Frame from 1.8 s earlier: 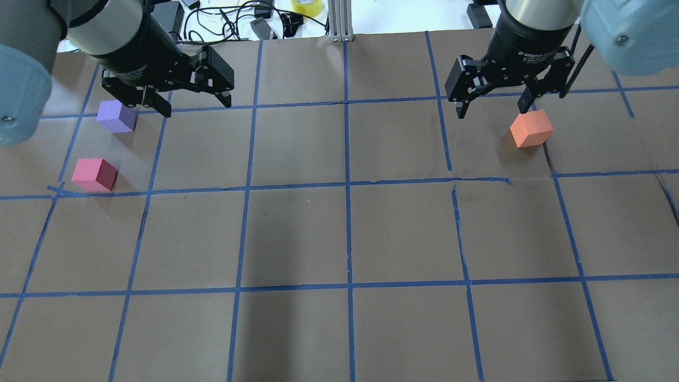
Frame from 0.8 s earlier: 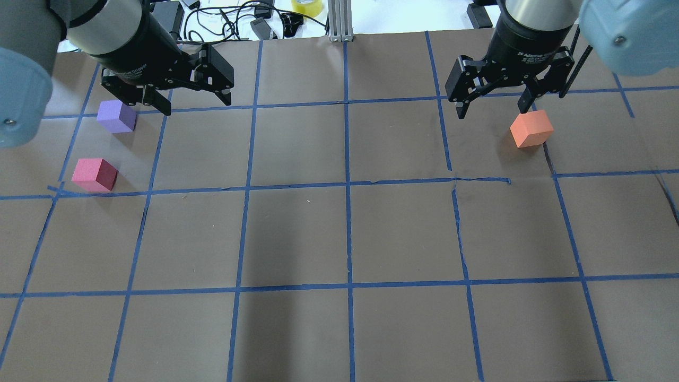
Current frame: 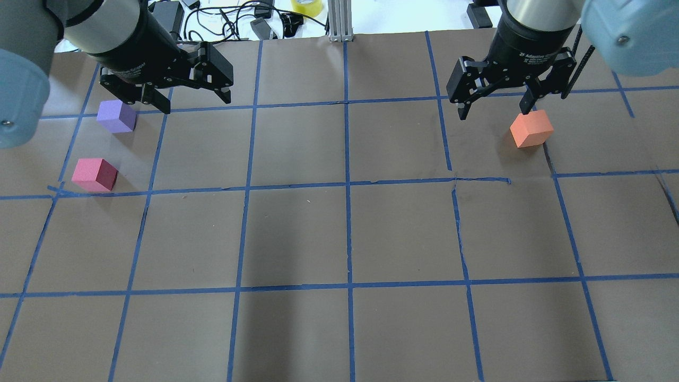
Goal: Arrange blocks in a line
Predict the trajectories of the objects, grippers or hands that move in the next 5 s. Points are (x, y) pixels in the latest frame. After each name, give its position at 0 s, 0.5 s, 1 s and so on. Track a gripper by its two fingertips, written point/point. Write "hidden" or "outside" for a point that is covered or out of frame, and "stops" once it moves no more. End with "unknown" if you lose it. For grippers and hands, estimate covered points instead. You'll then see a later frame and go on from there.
robot's right gripper: (464, 115)/(521, 110) (470, 117)/(527, 113) (478, 114)/(534, 110) (519, 103)/(574, 98) (545, 92)/(594, 85) (540, 96)/(582, 85) (532, 109)/(568, 98) (523, 116)/(557, 107) (520, 121)/(554, 111) (518, 126)/(550, 117) (516, 130)/(546, 122)

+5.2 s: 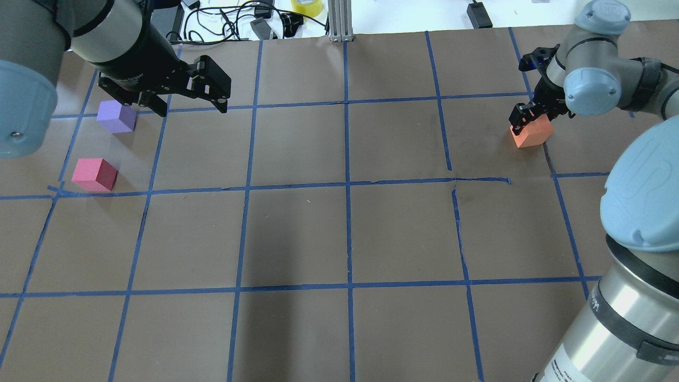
orange block: (532, 128) (536, 119) (513, 108) (435, 109) (394, 117) (347, 120) (332, 123) (332, 127) stops
robot's right gripper: (517, 131)/(544, 124) (523, 121)/(545, 116) (499, 108)/(523, 103) (424, 108)/(449, 108) (367, 117)/(392, 118) (332, 120)/(355, 120) (322, 124)/(345, 122) (322, 127)/(344, 126) (317, 126)/(349, 124) (315, 115)/(351, 113) (355, 81)/(398, 80)

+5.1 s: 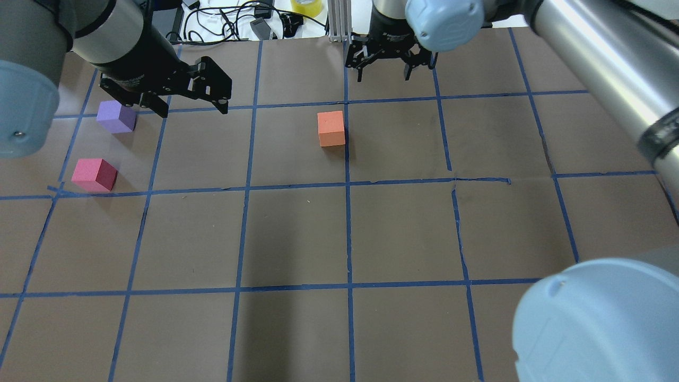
orange block: (331, 128) (331, 128) (331, 128) (331, 128) (331, 128) (330, 127) (313, 117) (232, 103) (131, 103) (96, 119) (94, 131)
robot's left gripper: (170, 111)/(224, 107) (182, 88)/(234, 82) (249, 90)/(292, 82) (296, 114)/(333, 105) (311, 122)/(346, 115) (318, 127)/(350, 121) (311, 118)/(332, 116) (222, 95)/(243, 94) (127, 99)/(148, 100) (91, 116)/(111, 117) (92, 129)/(111, 130)
robot's right gripper: (364, 78)/(407, 77) (451, 77)/(500, 74) (489, 98)/(543, 93) (493, 103)/(549, 95) (486, 110)/(543, 103) (487, 114)/(543, 107) (488, 113)/(545, 106) (489, 114)/(546, 107) (489, 115)/(546, 108) (490, 117)/(547, 111) (490, 120)/(548, 114)

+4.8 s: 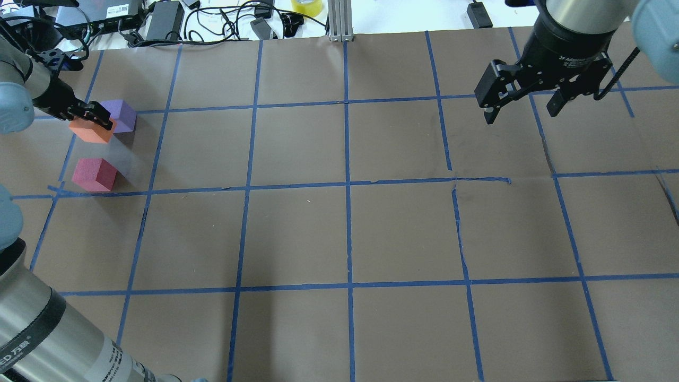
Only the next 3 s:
orange block: (92, 127) (96, 135) (101, 142) (106, 149) stops
robot's left gripper: (90, 124)/(110, 125) (94, 134)/(113, 135) (98, 141)/(116, 141) (103, 150)/(121, 149) (89, 138)/(116, 138) (90, 109)/(132, 106) (170, 113)/(222, 101)

